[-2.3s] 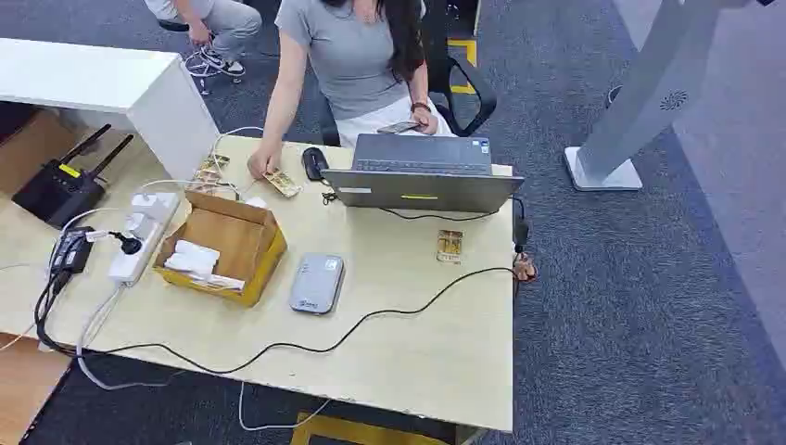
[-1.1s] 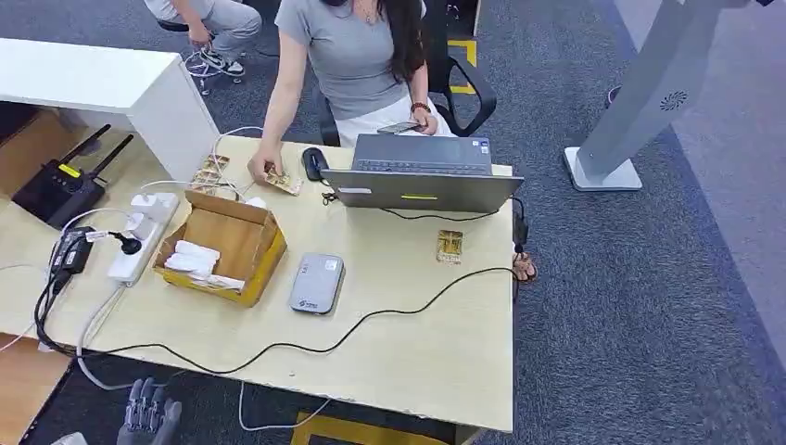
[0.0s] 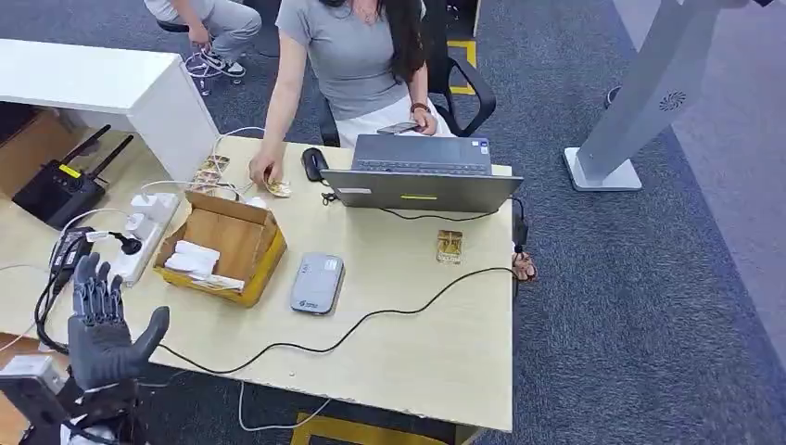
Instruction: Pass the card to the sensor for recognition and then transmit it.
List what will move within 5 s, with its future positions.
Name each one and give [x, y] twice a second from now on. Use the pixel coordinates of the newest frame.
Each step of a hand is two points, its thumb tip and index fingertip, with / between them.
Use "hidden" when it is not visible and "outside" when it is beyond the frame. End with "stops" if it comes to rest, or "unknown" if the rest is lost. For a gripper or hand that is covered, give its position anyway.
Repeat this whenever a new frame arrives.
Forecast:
gold patterned card: [278, 187] [252, 187] [227, 187] [218, 188] [219, 189] [221, 191] [239, 203] [275, 232] [309, 261] [308, 241] [273, 139]
robot hand: [163, 310]/[118, 278] [173, 266]/[138, 226] [182, 222]/[158, 173] [192, 202]/[174, 158] [202, 199]/[187, 166] [212, 196]/[201, 175] [233, 205]/[224, 189] [272, 235]/[266, 218] [310, 267]/[309, 249] [308, 246]/[307, 228] [270, 141]/[268, 120]
human hand on the left: [274, 179]/[264, 187] [255, 173]/[245, 180] [236, 166]/[225, 174] [239, 160]/[230, 168] [258, 155]/[250, 164] [276, 150]/[271, 159] [290, 156]/[283, 165] [295, 162]/[287, 171] [296, 163]/[289, 172] [297, 163]/[290, 172] [295, 156]/[286, 163]

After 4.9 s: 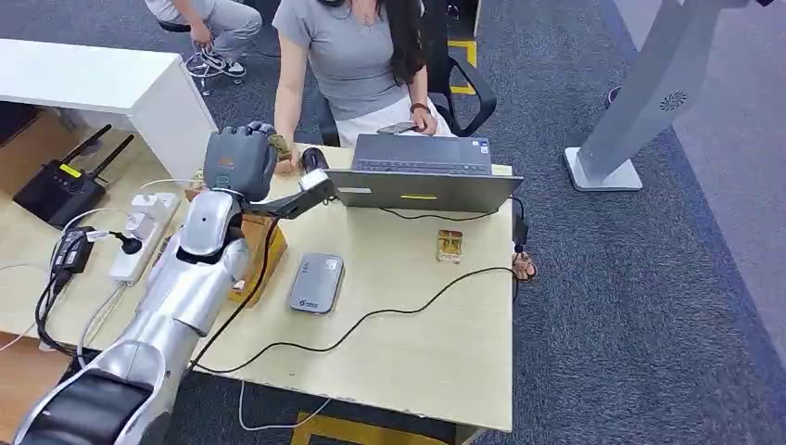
gold patterned card: [275, 148] [264, 103] [267, 125] [281, 178] [283, 191] stops
robot hand: [273, 150]/[270, 130] [260, 106]/[257, 81] [271, 118]/[267, 68] [260, 233]/[222, 163] [235, 286]/[194, 216] [224, 286]/[193, 215] [227, 290]/[204, 218] [237, 302]/[221, 230] [247, 313]/[238, 241] [236, 320]/[230, 250] [222, 299]/[208, 242]
human hand on the left: [297, 163]/[290, 172] [289, 124]/[269, 129] [275, 127]/[263, 133] [283, 168]/[274, 178] [293, 177]/[284, 188] stops

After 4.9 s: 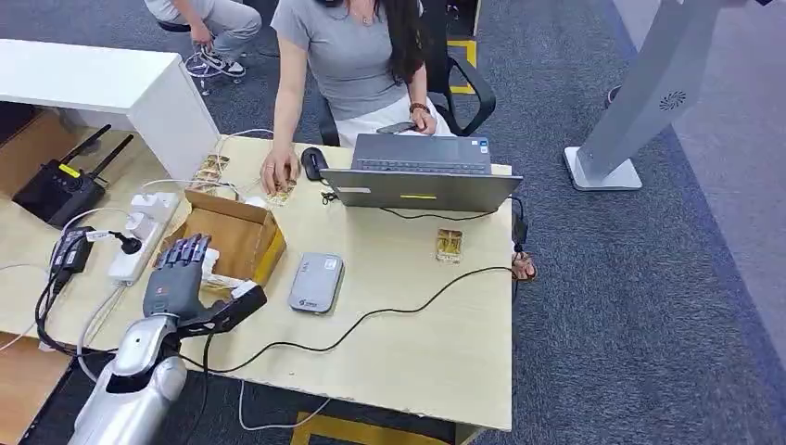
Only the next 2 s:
small white packet: [195, 254] [195, 254] hidden hidden [155, 114]
robot hand: [224, 304]/[206, 237] [215, 282]/[212, 259] [210, 261]/[209, 247] [212, 186]/[208, 165] [213, 112]/[207, 84]
human hand on the left: [295, 177]/[284, 188] [295, 177]/[284, 188] [296, 177]/[285, 188] [262, 135]/[254, 149] [229, 93]/[224, 110]

